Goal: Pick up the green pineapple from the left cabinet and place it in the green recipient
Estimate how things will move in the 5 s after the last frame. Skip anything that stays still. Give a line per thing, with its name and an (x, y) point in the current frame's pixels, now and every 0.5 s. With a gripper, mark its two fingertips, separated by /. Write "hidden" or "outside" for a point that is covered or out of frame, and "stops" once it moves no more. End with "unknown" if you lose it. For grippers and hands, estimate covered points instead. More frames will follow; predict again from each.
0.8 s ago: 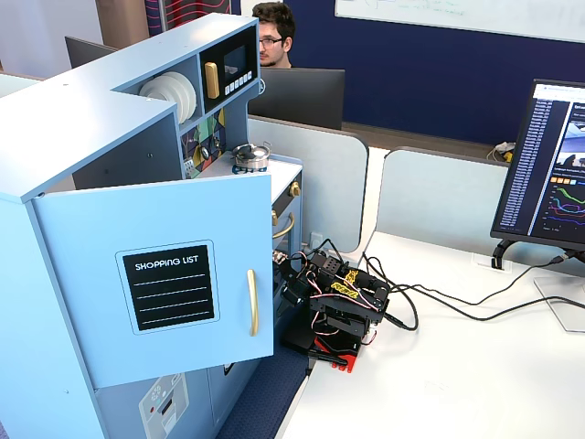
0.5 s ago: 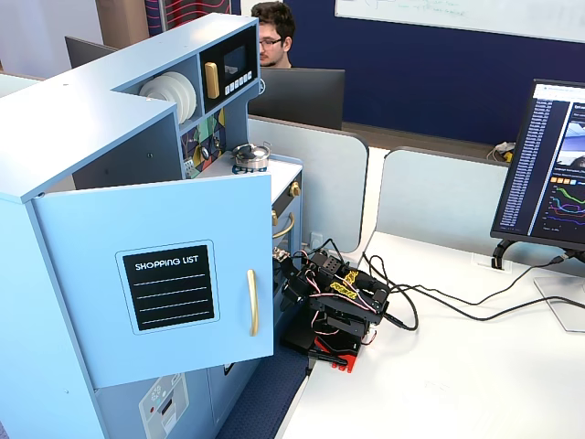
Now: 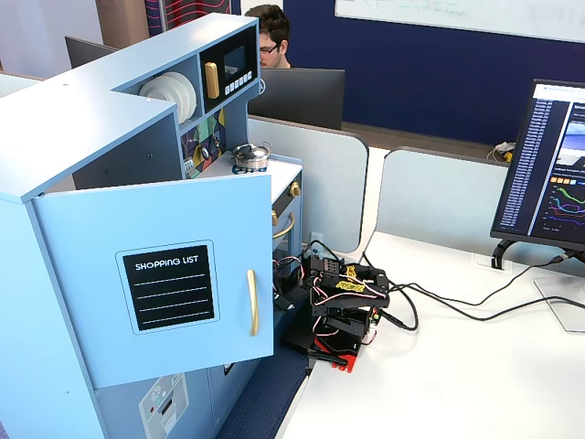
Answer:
black robot gripper: (243, 305)/(244, 302) (230, 289)/(230, 284) (211, 292)/(210, 281) (193, 293)/(192, 277) (177, 292)/(177, 273) (169, 291)/(169, 273) (164, 289)/(165, 276) (167, 276)/(168, 264) (193, 253)/(196, 240) (216, 229)/(221, 218) (202, 197)/(208, 187)

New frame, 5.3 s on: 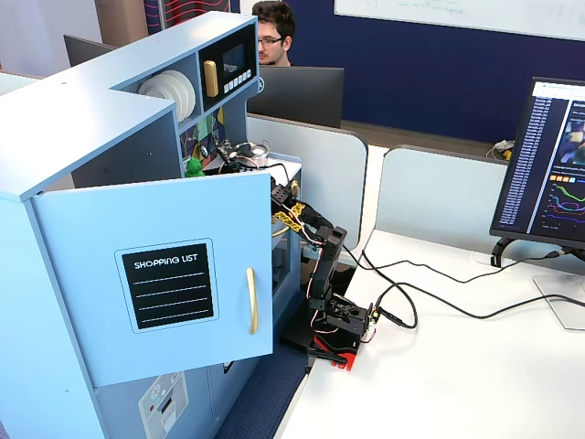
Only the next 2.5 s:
black robot gripper: (193, 177)/(200, 168) (188, 185)/(199, 171) (221, 207)/(229, 197) (239, 245)/(244, 238) (252, 286)/(255, 281) (257, 302)/(259, 298)

